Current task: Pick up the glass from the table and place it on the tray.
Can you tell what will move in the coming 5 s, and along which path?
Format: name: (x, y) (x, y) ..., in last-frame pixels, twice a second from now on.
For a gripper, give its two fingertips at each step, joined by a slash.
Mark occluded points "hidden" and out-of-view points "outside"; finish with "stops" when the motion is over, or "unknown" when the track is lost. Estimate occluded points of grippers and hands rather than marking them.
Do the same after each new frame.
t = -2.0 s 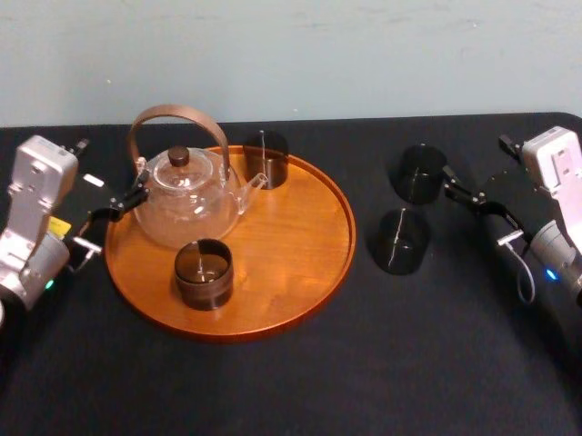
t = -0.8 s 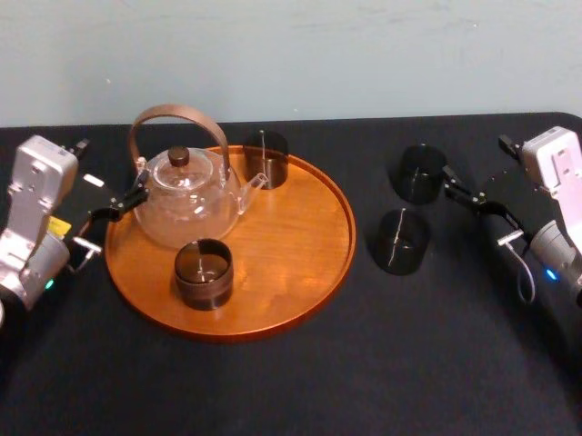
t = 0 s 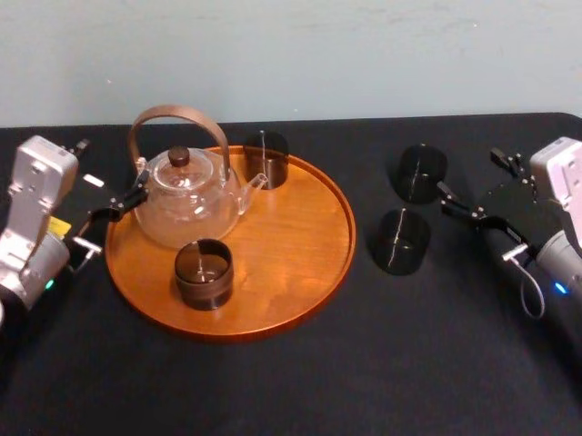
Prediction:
robot's right gripper: (444, 189)/(493, 159) (444, 213)/(493, 179) (427, 249)/(474, 211) (419, 261)/(464, 226) (413, 268)/(456, 235) (409, 263)/(451, 231) (393, 260)/(433, 230) (384, 251)/(423, 222) (380, 250)/(419, 221) stops

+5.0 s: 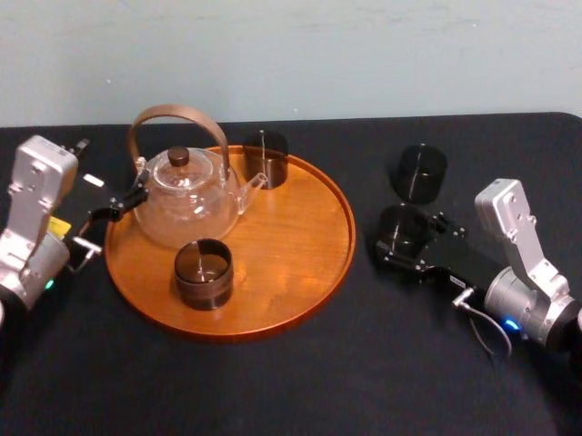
dark tinted glass: (402, 235) (363, 225) (336, 230) (312, 239) (289, 249) (282, 254) (280, 257) (278, 261) stops
robot's right gripper: (381, 247)/(417, 220) (344, 237)/(379, 205) (292, 249)/(326, 212) (266, 264)/(298, 226) (265, 266)/(297, 230) (262, 271)/(294, 235) (259, 274)/(291, 239) (258, 276)/(289, 241) (257, 277)/(288, 243) (257, 279)/(290, 242) (263, 278)/(297, 239)

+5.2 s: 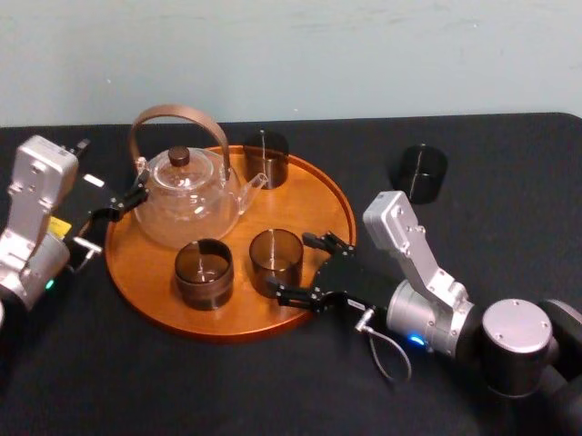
robot's right gripper: (270, 282)/(305, 243) (317, 280)/(354, 244) (417, 223)/(459, 202) (431, 210)/(473, 193) (425, 200)/(467, 183) (421, 191)/(462, 176) (406, 185)/(446, 169) (398, 182)/(436, 167) (396, 180)/(435, 166) (398, 179)/(433, 166) (403, 181)/(438, 168)

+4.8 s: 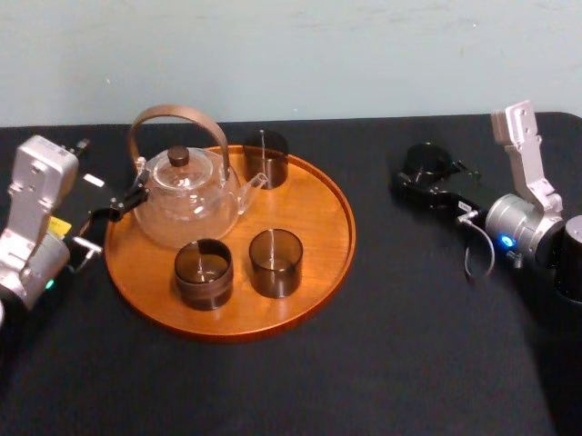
dark tinted glass: (426, 172) (389, 169) (356, 176) (339, 181) (323, 185) (314, 189) (312, 192) (312, 195) stops
robot's right gripper: (402, 180)/(437, 167) (365, 183)/(399, 163) (333, 190)/(366, 167) (316, 194)/(348, 170) (302, 198)/(333, 174) (291, 205)/(322, 180) (290, 206)/(321, 183) (290, 208)/(321, 184) (289, 208)/(323, 183) (291, 208)/(325, 183) (306, 219)/(340, 195)

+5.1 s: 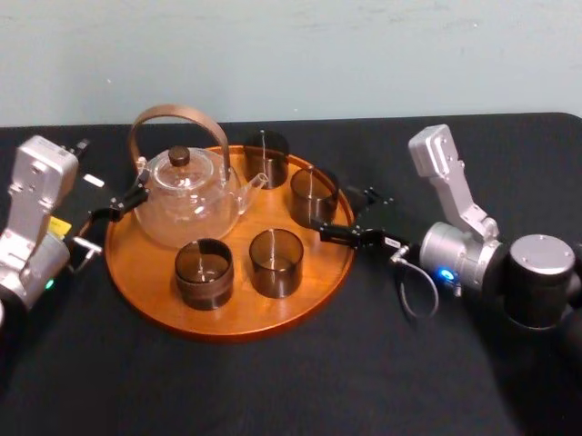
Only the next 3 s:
robot's right gripper: (314, 223)/(348, 197) (358, 217)/(395, 192) (411, 186)/(452, 168) (426, 176)/(469, 160) stops

